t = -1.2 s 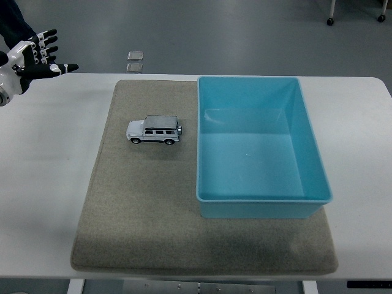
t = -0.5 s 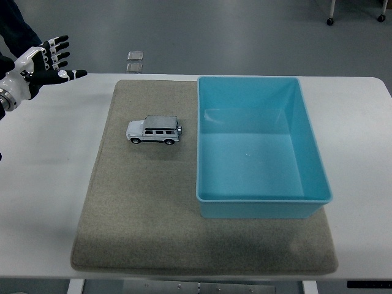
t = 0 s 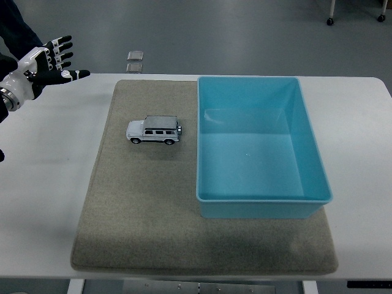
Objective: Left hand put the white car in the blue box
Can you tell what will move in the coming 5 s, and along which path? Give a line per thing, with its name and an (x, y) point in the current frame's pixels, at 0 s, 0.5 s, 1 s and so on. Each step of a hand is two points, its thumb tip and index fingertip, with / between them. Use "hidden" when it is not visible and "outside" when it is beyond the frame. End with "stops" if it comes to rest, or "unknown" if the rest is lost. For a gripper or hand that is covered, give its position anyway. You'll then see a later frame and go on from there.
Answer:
black and white robot hand: (89, 73)/(71, 37) (97, 75)/(79, 40) (115, 79)/(98, 43) (135, 90)/(125, 46) (145, 112)/(147, 62) (147, 132)/(160, 83) (153, 138)/(169, 100) (157, 143)/(172, 109) (158, 144)/(173, 112) (160, 143)/(174, 114) (161, 143)/(172, 116)

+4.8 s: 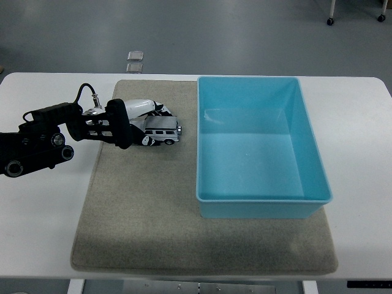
white toy car: (154, 130) (155, 131) (141, 108) (144, 71) (202, 78) (244, 135) (249, 162) (245, 168) (241, 171) stops
black and white robot hand: (160, 143)/(173, 116) (162, 143)/(171, 117) (148, 120)/(155, 93) (152, 85)/(158, 54) (208, 95)/(222, 61) (244, 149)/(264, 122) (248, 176)/(269, 152) (244, 180)/(270, 157) (244, 172)/(279, 137) (234, 108)/(257, 52) (179, 37)/(164, 1)

